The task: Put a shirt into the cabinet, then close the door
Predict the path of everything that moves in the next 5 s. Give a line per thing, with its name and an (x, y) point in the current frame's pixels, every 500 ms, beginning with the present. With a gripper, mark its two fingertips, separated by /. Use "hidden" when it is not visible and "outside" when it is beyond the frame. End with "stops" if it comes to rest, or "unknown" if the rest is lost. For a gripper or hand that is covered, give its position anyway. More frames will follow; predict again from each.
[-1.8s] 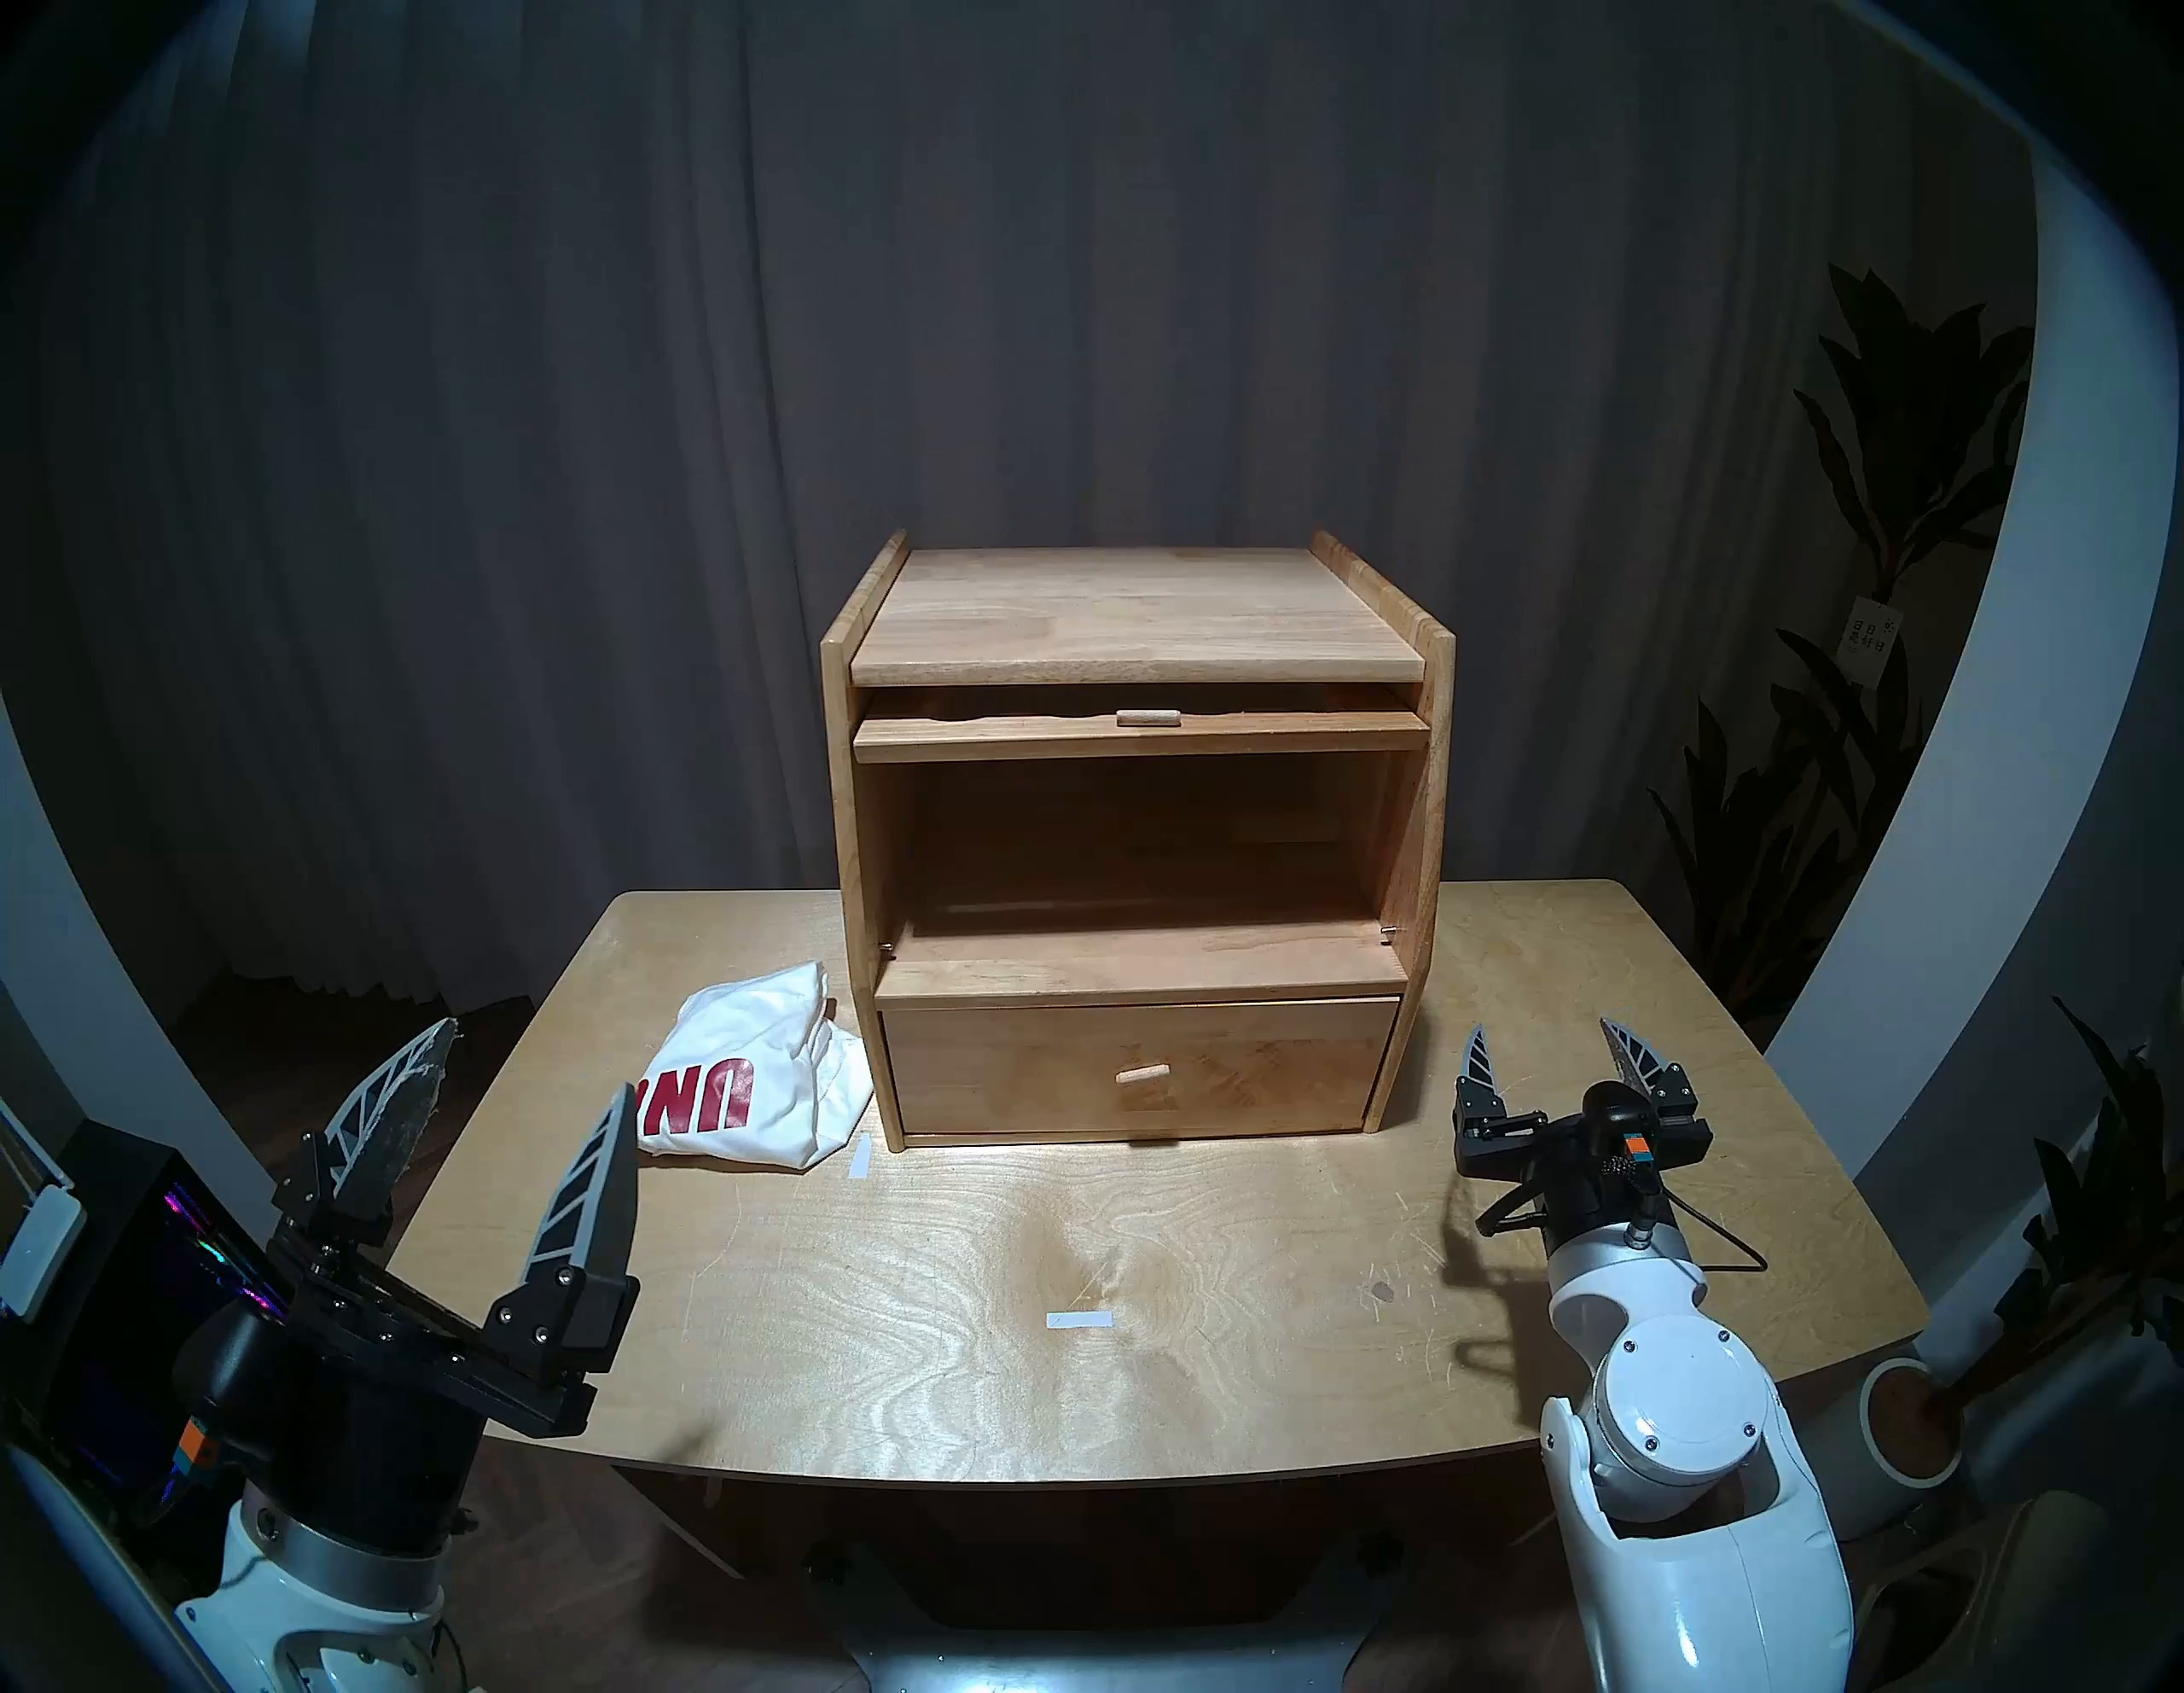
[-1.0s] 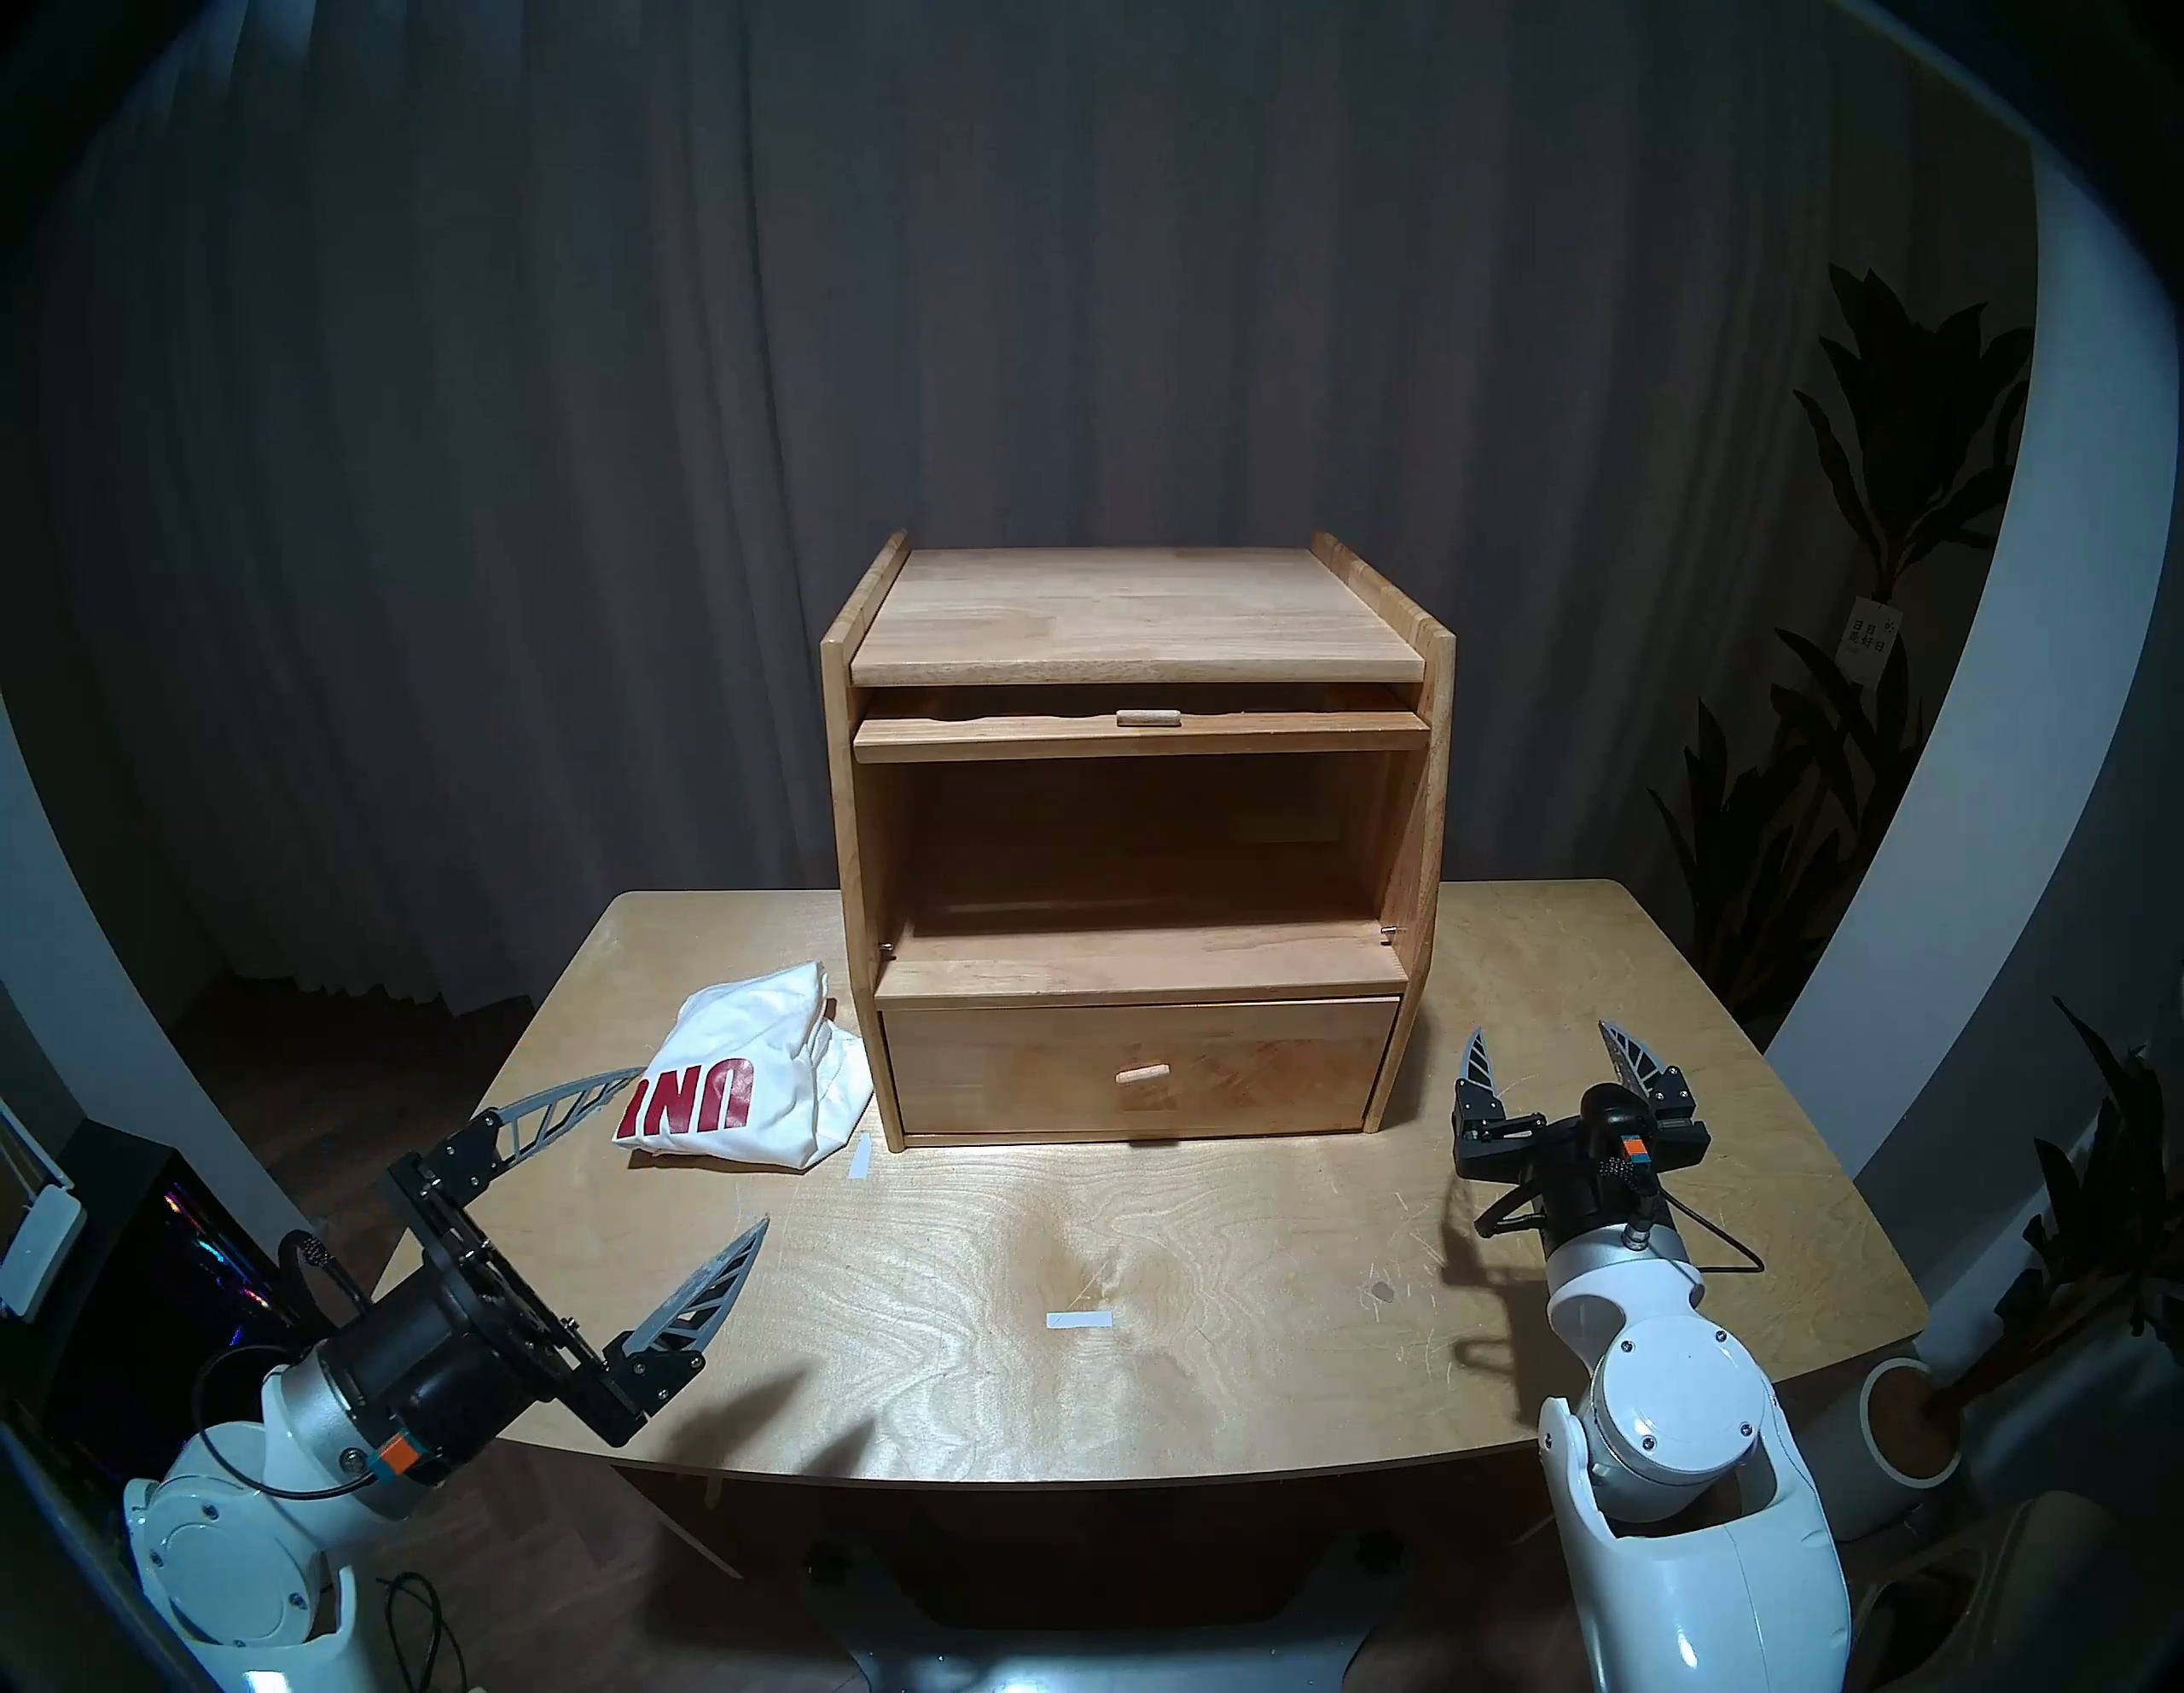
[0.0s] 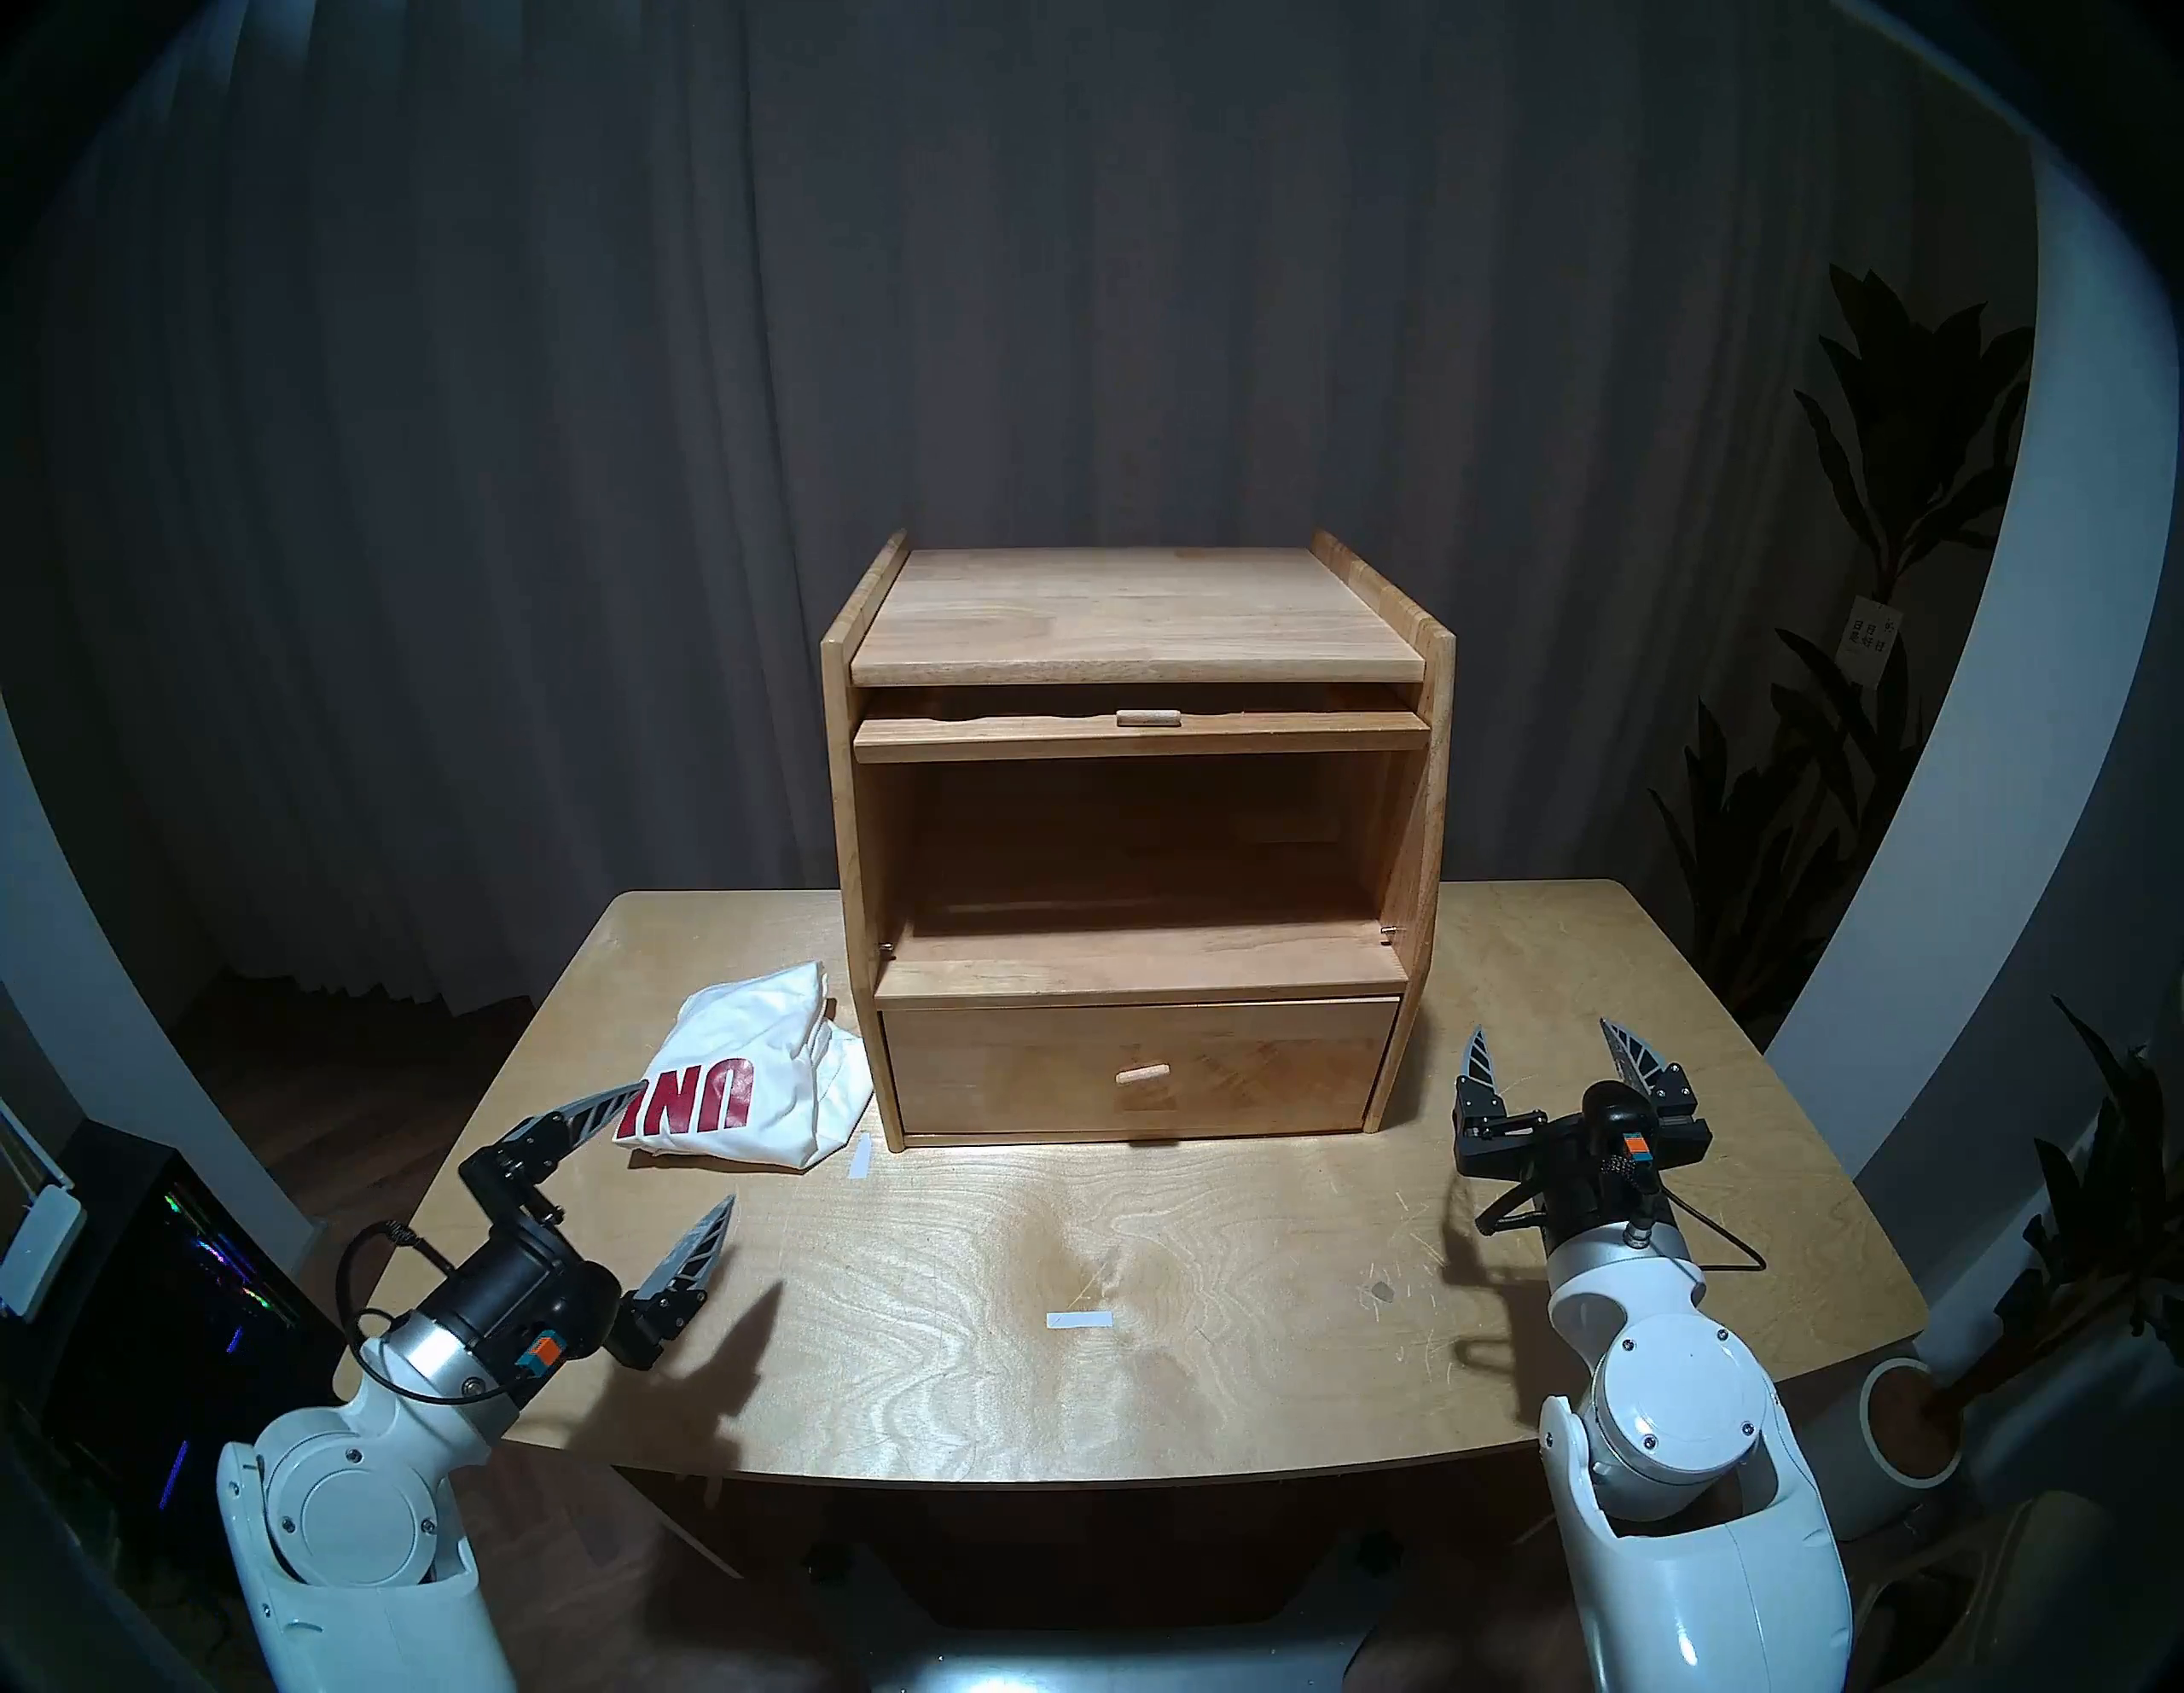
robot's left gripper: (670, 1085)/(740, 1187) (556, 1126)/(626, 1223) (644, 1068)/(682, 1167) (694, 1101)/(705, 1193) (642, 1102)/(633, 1195) (726, 1108)/(715, 1207) (728, 1121)/(724, 1221) (764, 1071)/(769, 1169) (777, 1067)/(810, 1162) (762, 1078)/(794, 1171) (759, 1082)/(801, 1174)

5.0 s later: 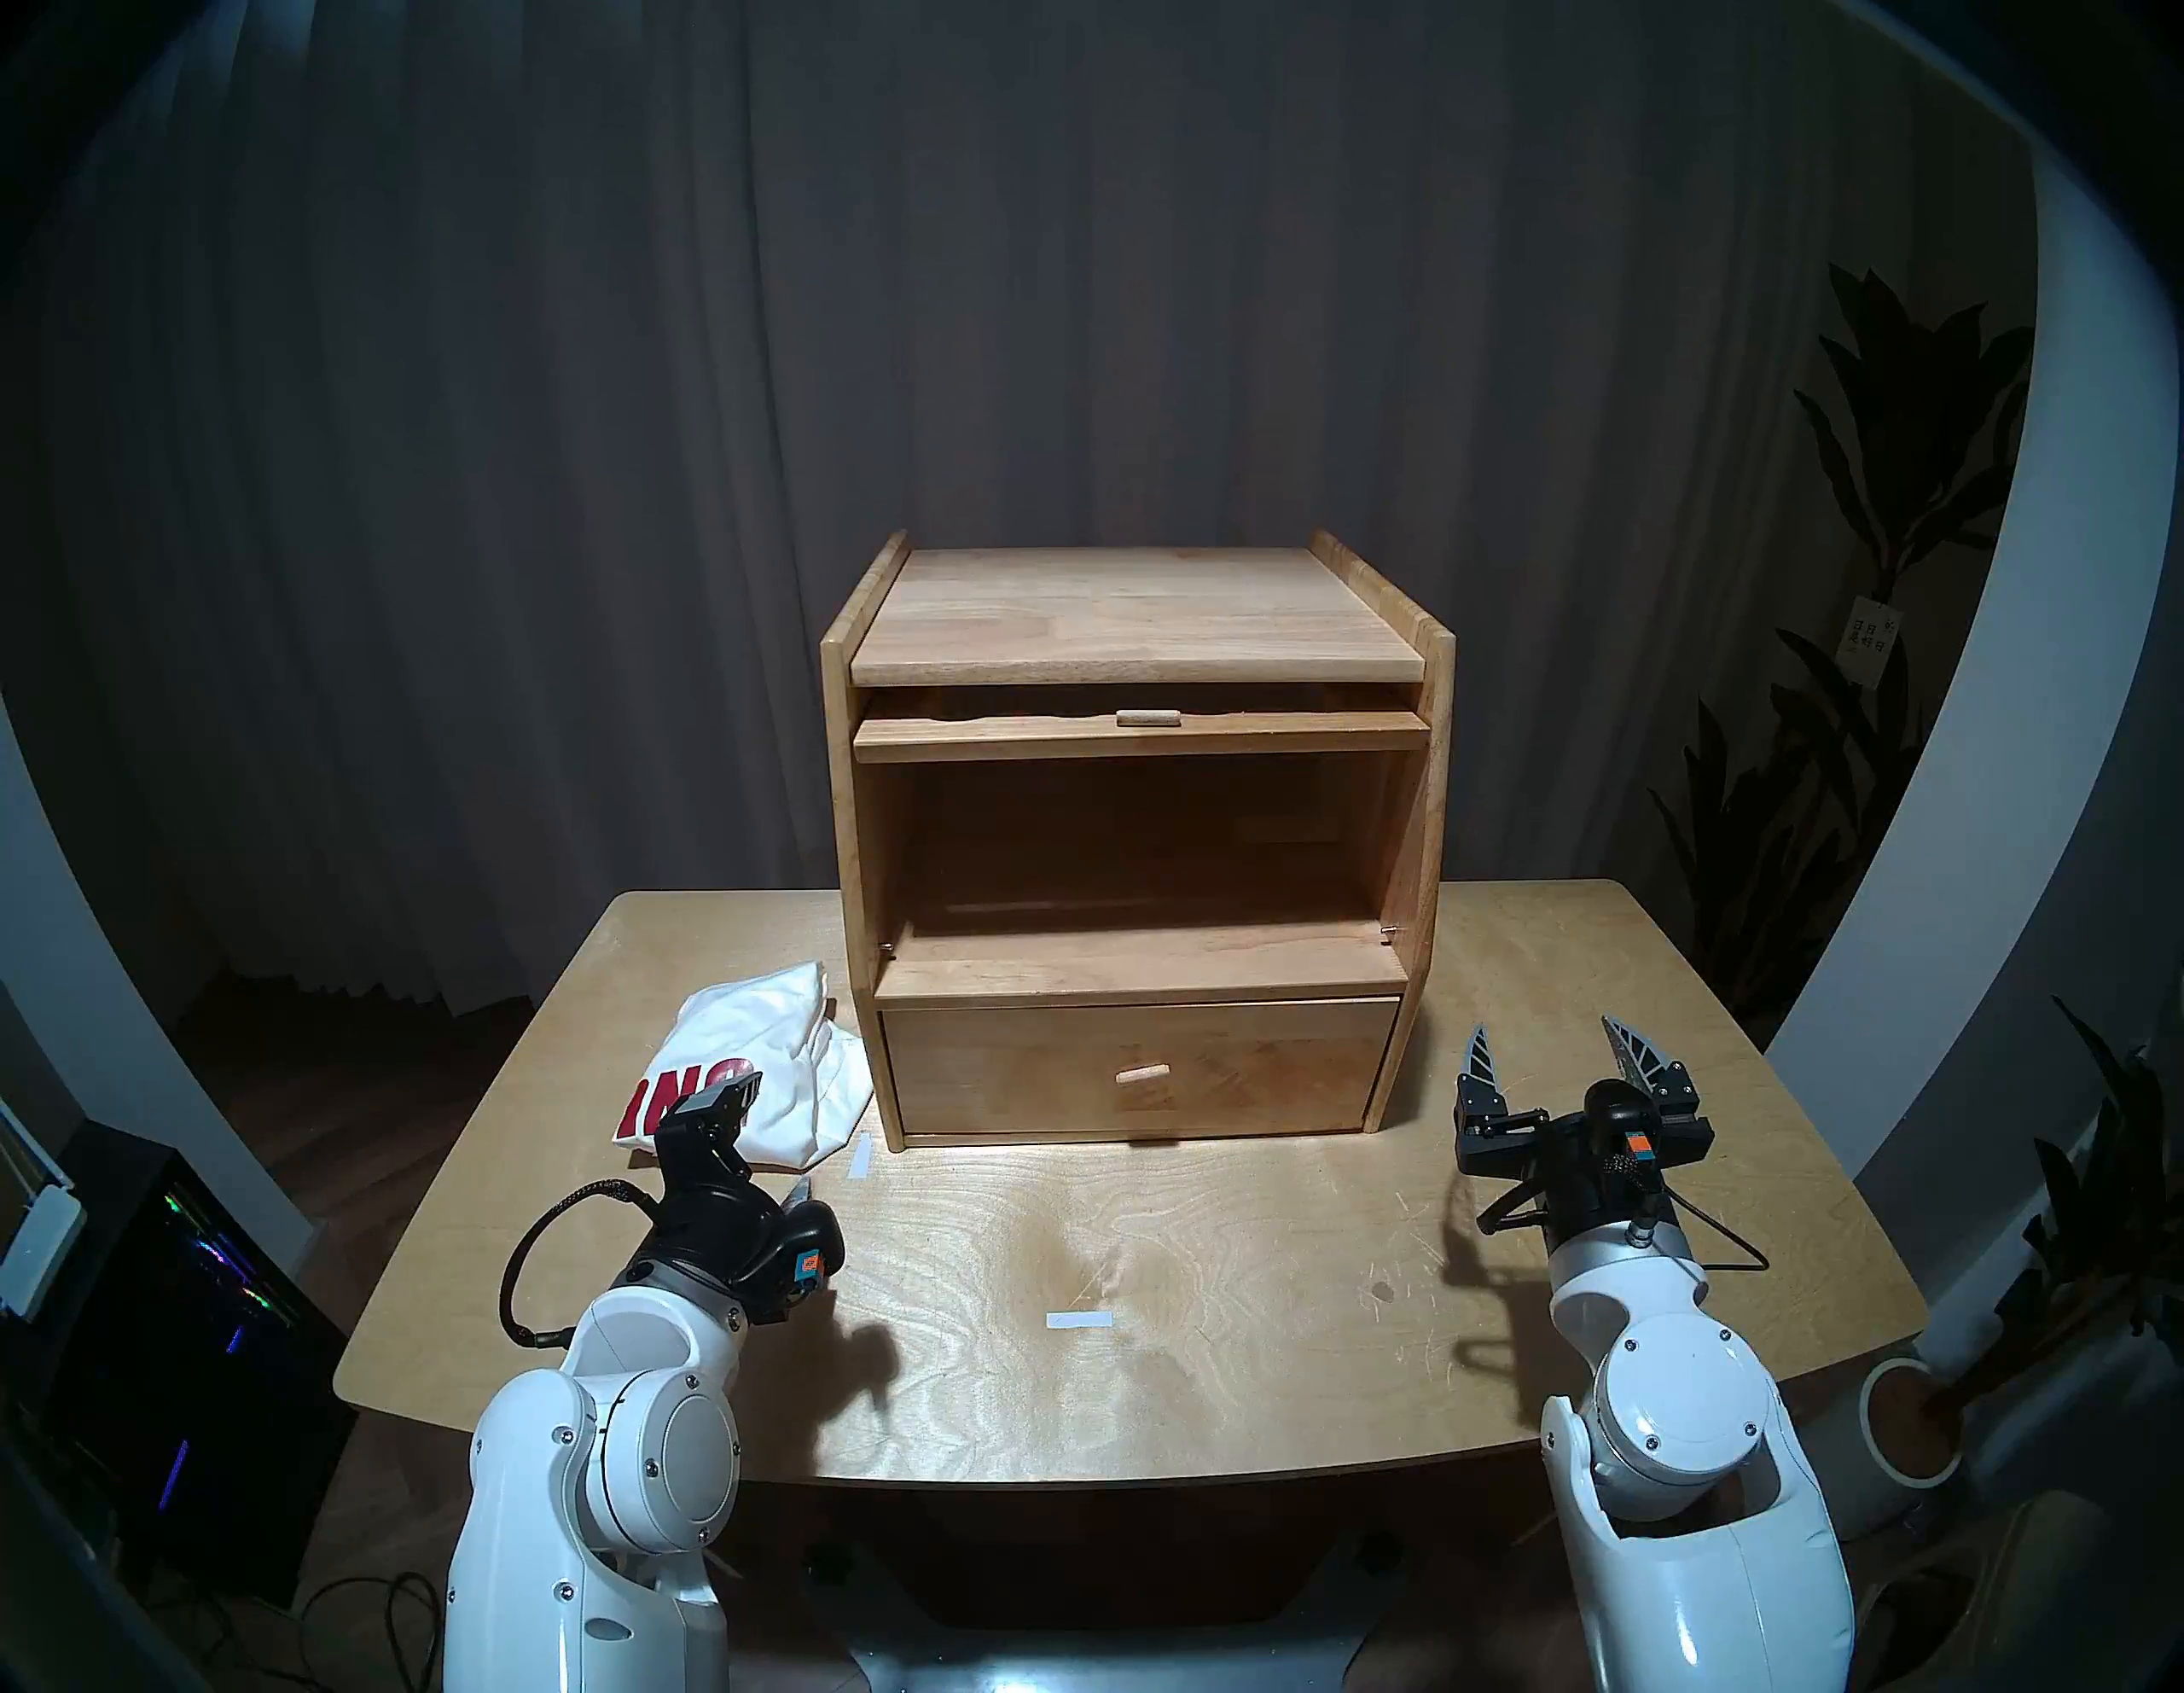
robot's left gripper: (759, 1082)/(801, 1174) (829, 1033)/(844, 1120) (726, 1042)/(710, 1118) (655, 1083)/(618, 1167) (728, 1068)/(696, 1158) (658, 1051)/(629, 1140) (667, 1093)/(627, 1183) (737, 1109)/(706, 1206) (729, 1052)/(716, 1146) (644, 1055)/(619, 1148) (664, 1100)/(634, 1192)

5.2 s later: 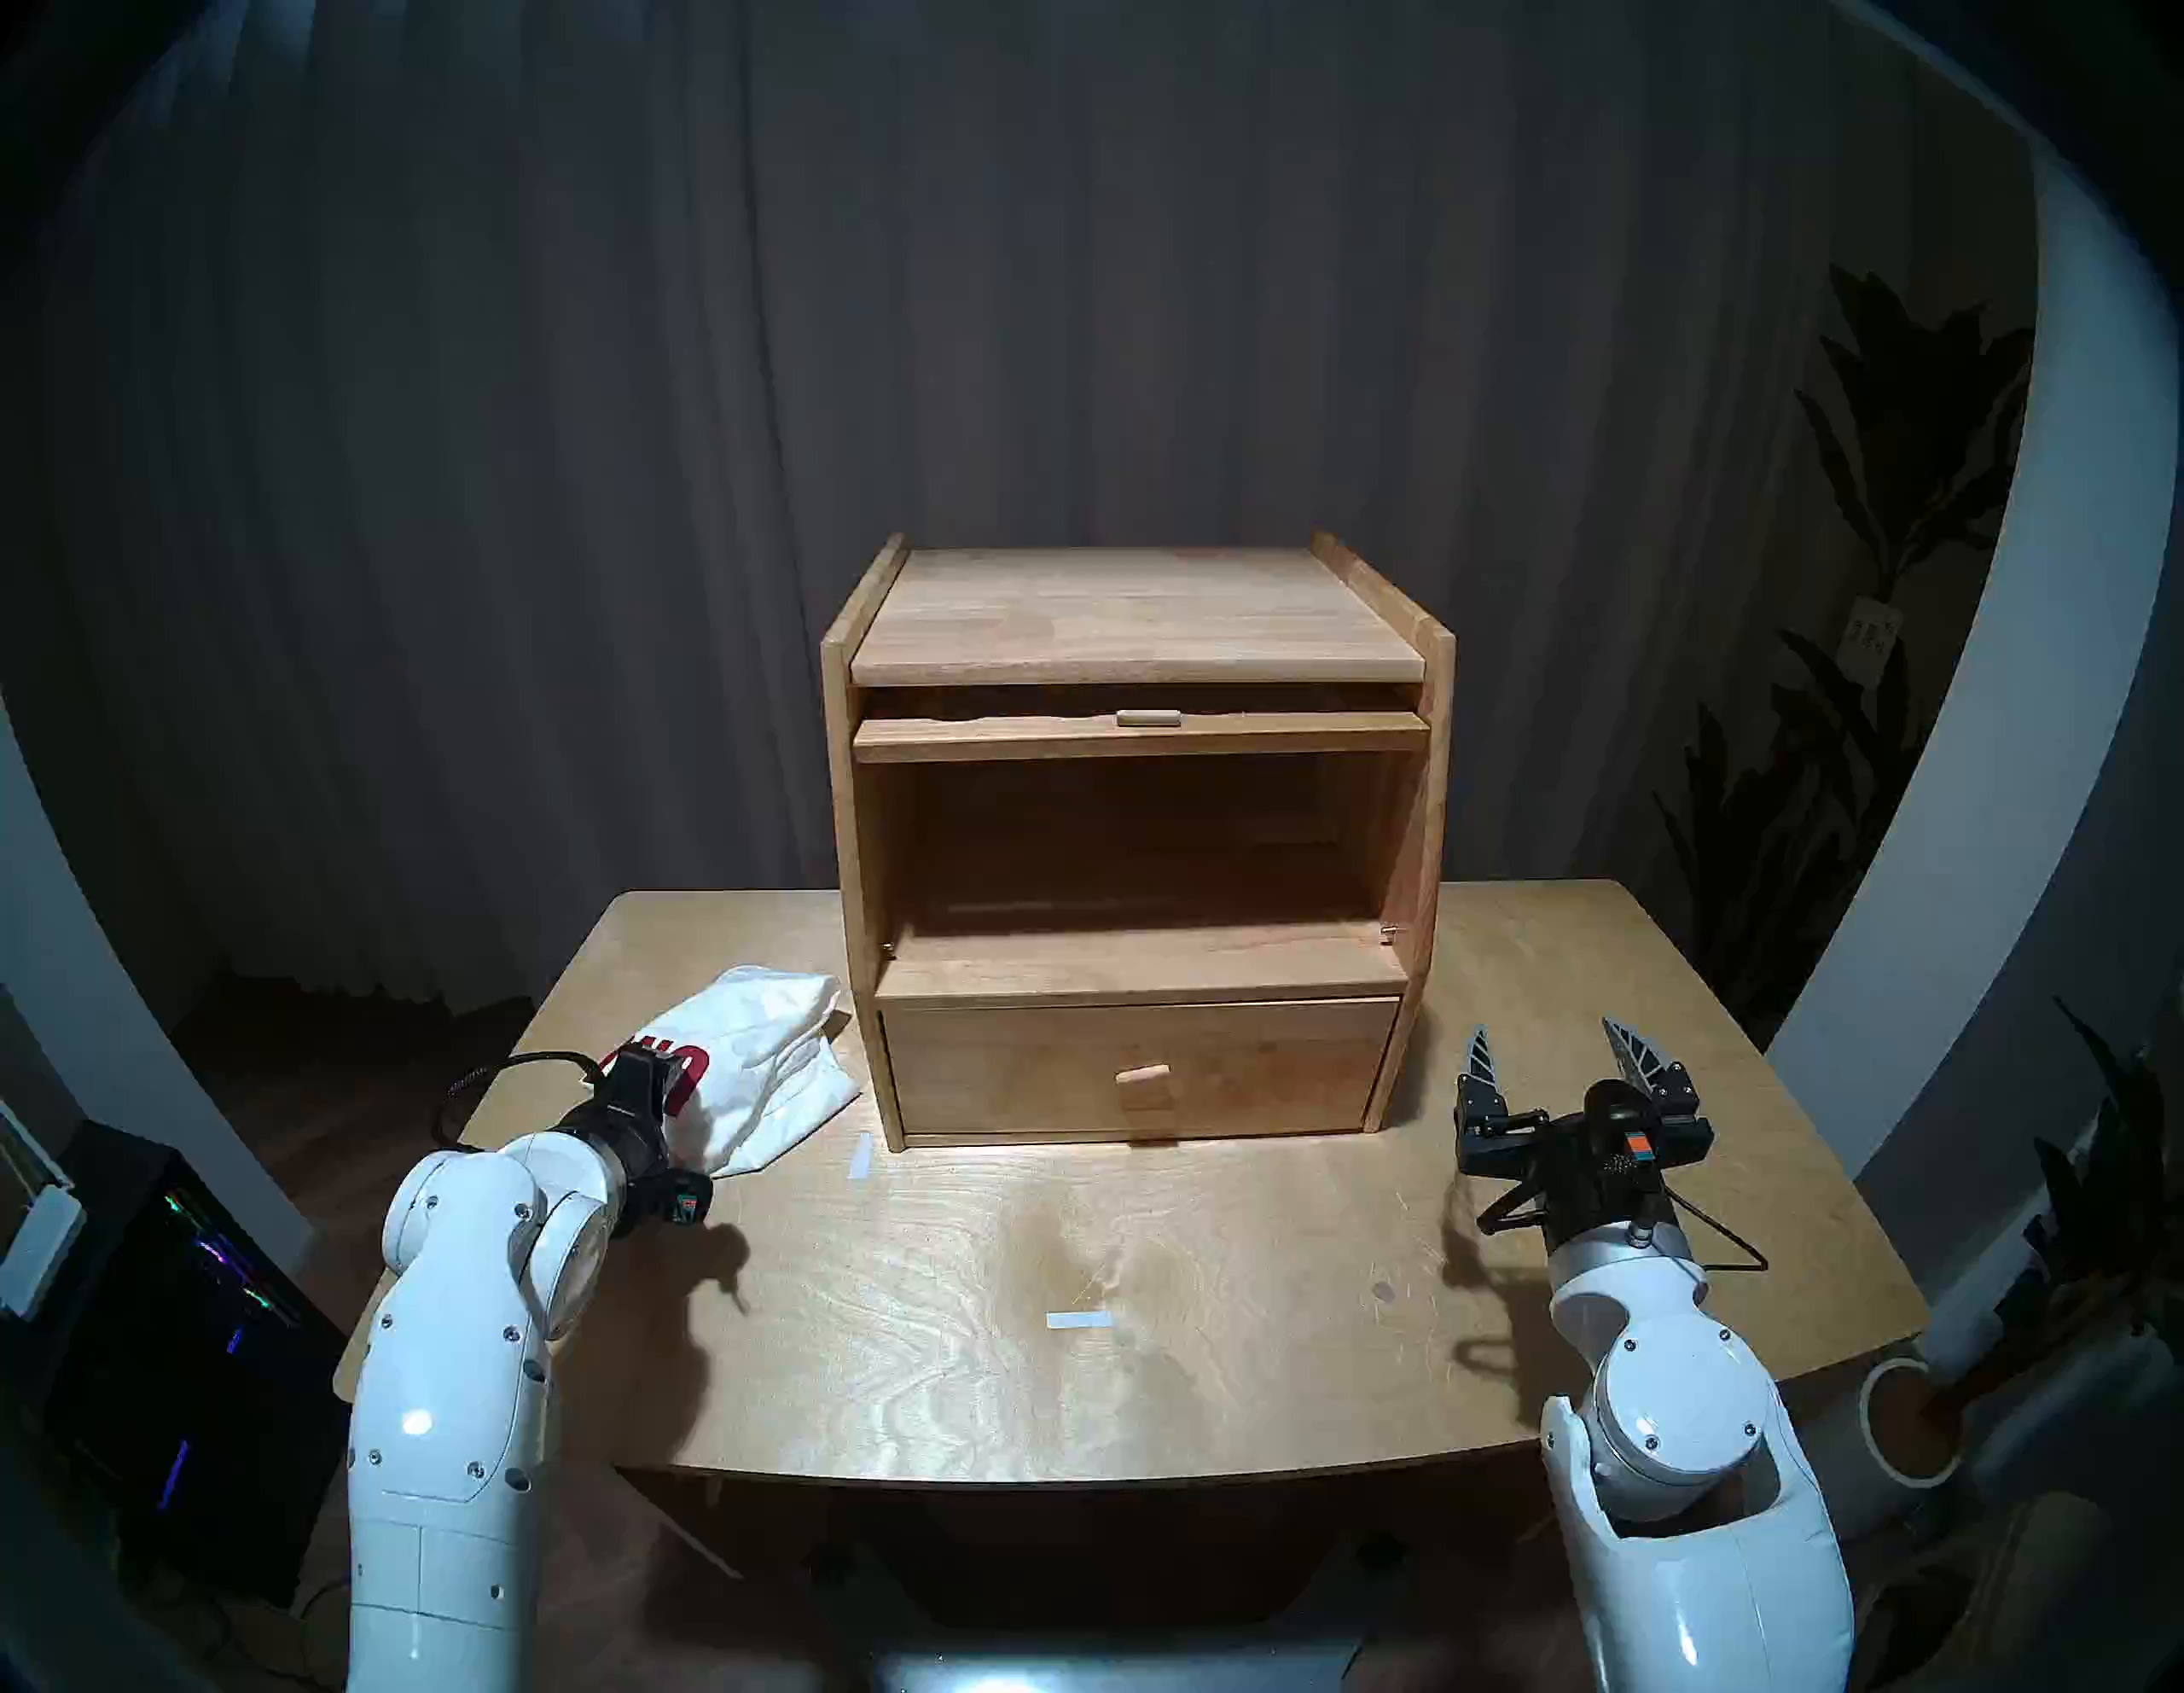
white shirt with red letters: (734, 1068) (749, 1058) (755, 1056) (702, 1040) (583, 977) (470, 911) (422, 832) (485, 909) (655, 966) (848, 1008) (1040, 1050)
robot's left gripper: (673, 1070)/(648, 1159) (685, 1011)/(666, 1093) (720, 1048)/(701, 1131) (675, 1089)/(676, 1091) (473, 951)/(475, 953) (331, 900)/(334, 902) (281, 810)/(285, 812) (329, 883)/(333, 886) (348, 947)/(354, 951) (591, 994)/(597, 998) (847, 1001)/(852, 1006)

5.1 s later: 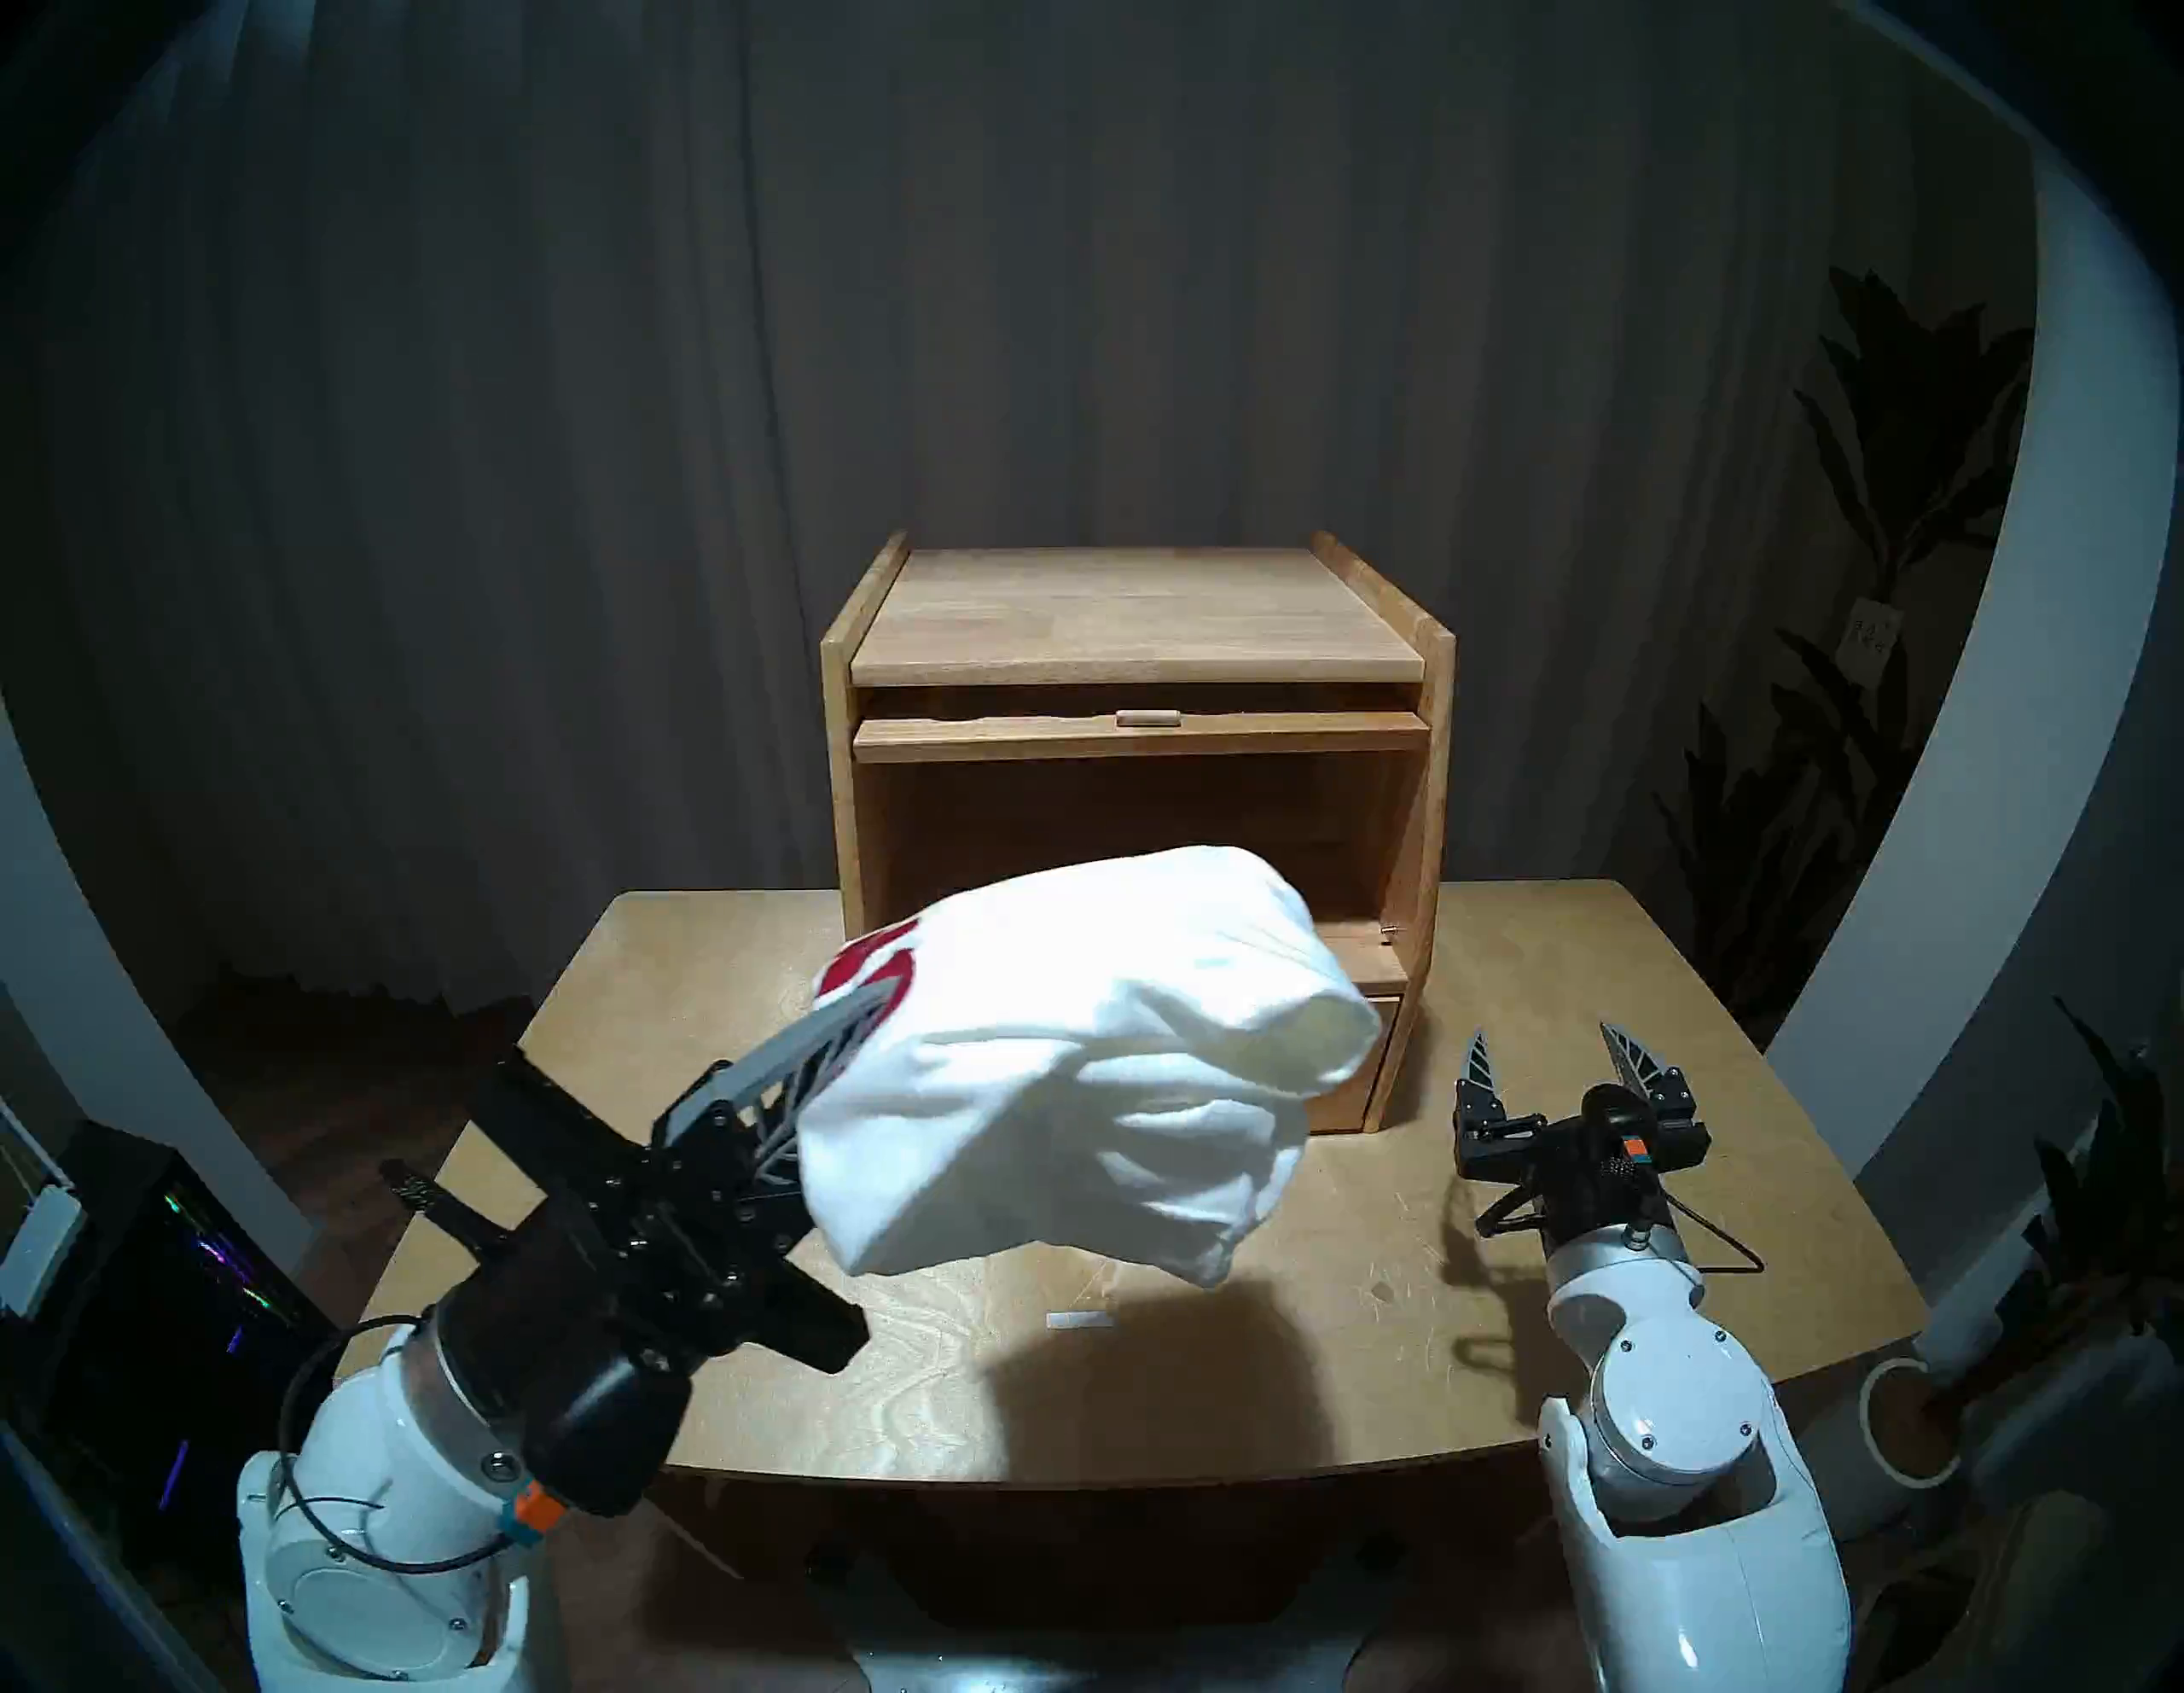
white shirt with red letters: (1078, 1058) (1280, 1133) (1218, 1089) (1159, 1026) (1138, 954) (1168, 928) (1208, 915) (1232, 887) (1174, 857) stops
robot's left gripper: (900, 1002)/(904, 1007) (1120, 1055)/(1124, 1060) (1099, 1022)/(1101, 1026) (1051, 969)/(1053, 973) (1048, 895)/(1050, 899) (1061, 834)/(1063, 838) (1137, 921)/(1138, 924) (1169, 900)/(1169, 903) (1094, 839)/(1104, 865) (1048, 819)/(1084, 921) (1106, 844)/(1133, 959)

